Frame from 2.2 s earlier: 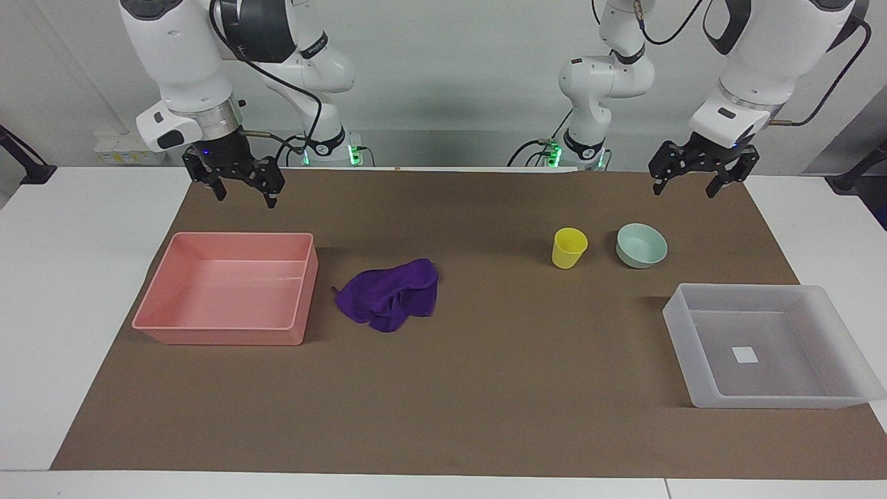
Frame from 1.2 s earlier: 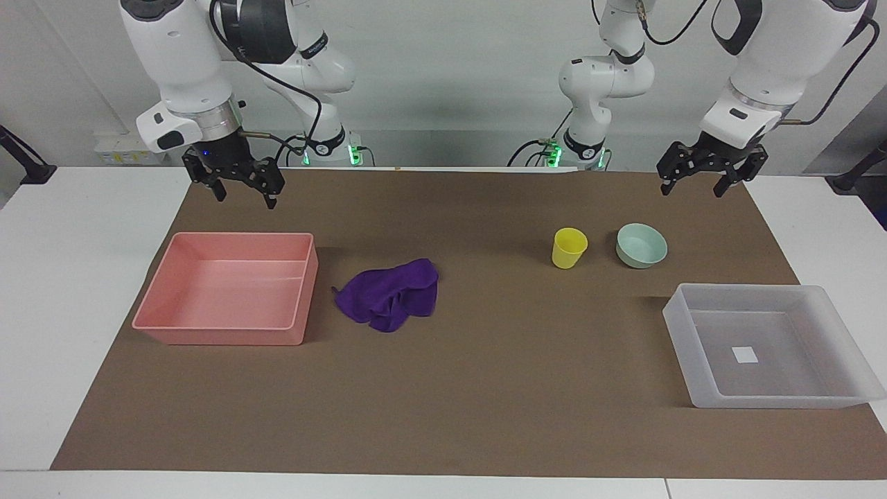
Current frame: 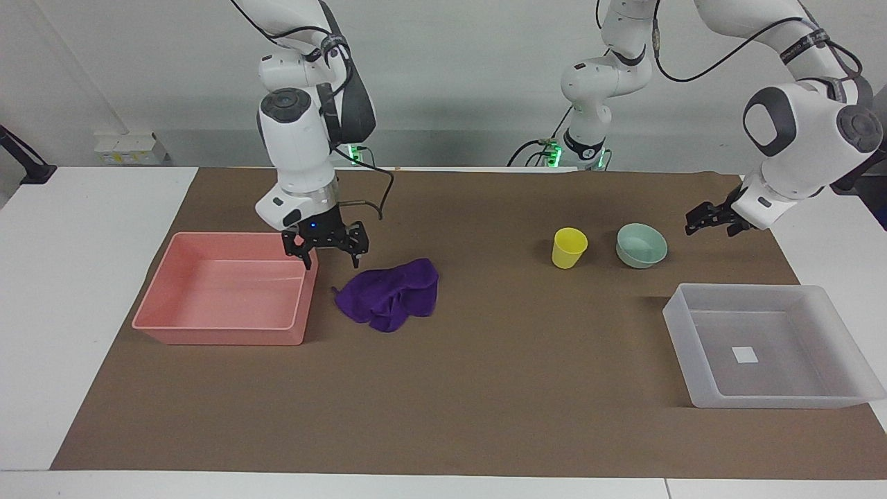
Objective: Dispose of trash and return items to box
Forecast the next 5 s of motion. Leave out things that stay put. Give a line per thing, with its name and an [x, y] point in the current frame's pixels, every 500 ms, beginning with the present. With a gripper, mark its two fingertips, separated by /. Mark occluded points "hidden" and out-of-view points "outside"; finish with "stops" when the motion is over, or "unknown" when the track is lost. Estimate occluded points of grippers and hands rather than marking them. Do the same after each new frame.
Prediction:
purple cloth: [388, 294] [388, 294] [388, 294] [377, 286] [361, 275] [297, 253] [261, 265] [257, 284] stops
pale green bowl: [642, 245] [642, 245] [642, 245] [659, 236] [683, 222] [749, 280] [751, 332] [738, 345] stops
robot's left gripper: [686, 237]/[723, 239] [658, 232]/[691, 236] [644, 232]/[672, 236] [651, 240]/[652, 240] [698, 226]/[699, 226] [783, 284]/[784, 284] [764, 329]/[766, 329] [761, 332]/[789, 331] [705, 284]/[748, 284] [603, 226]/[641, 230] [568, 247]/[594, 250]
robot's right gripper: [317, 271]/[359, 270] [349, 286]/[388, 286] [376, 295]/[412, 295] [384, 294]/[394, 295] [350, 262]/[352, 262] [282, 235]/[284, 235] [234, 237]/[236, 237] [218, 232]/[240, 241] [201, 191]/[241, 205] [207, 167]/[254, 178] [214, 173]/[262, 182]

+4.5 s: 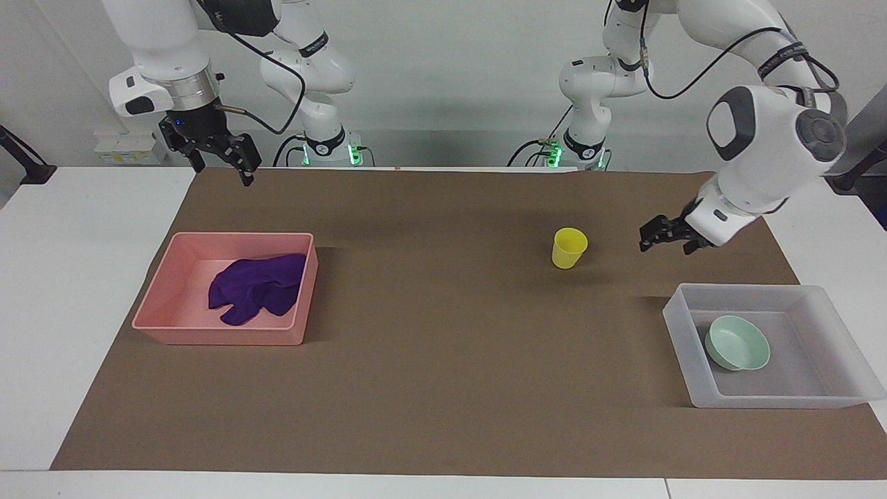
yellow cup: [568, 248] [568, 248] [566, 249] [647, 260] [724, 284] [760, 312] [782, 324] [760, 335] [746, 342] stops
robot's left gripper: [600, 225]/[638, 230] [568, 248]/[592, 251] [577, 256]/[579, 256] [656, 254]/[657, 253] [752, 297]/[753, 296] [774, 321]/[775, 321] [793, 323]/[794, 322] [767, 336]/[768, 335] [745, 341]/[761, 336] [782, 326]/[821, 316] [731, 244]/[779, 242]

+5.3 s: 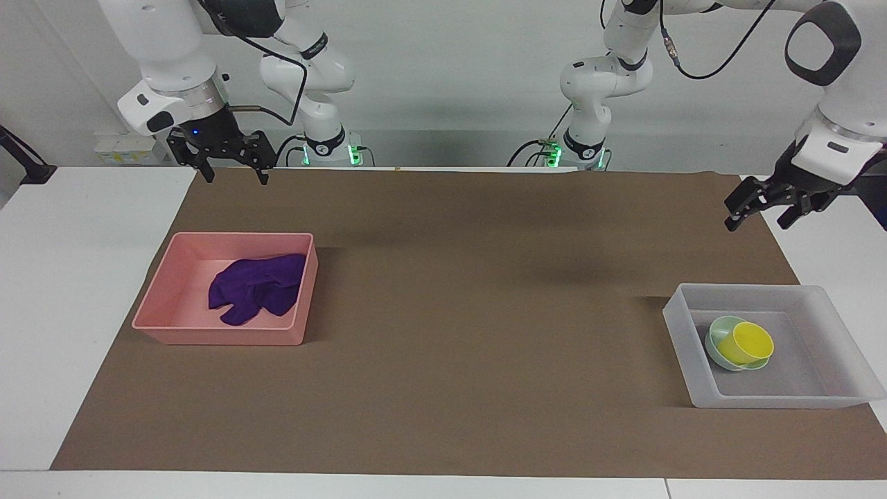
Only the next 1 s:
robot's left gripper: [734, 210]/[783, 208] [694, 208]/[747, 206] [680, 189]/[731, 188]

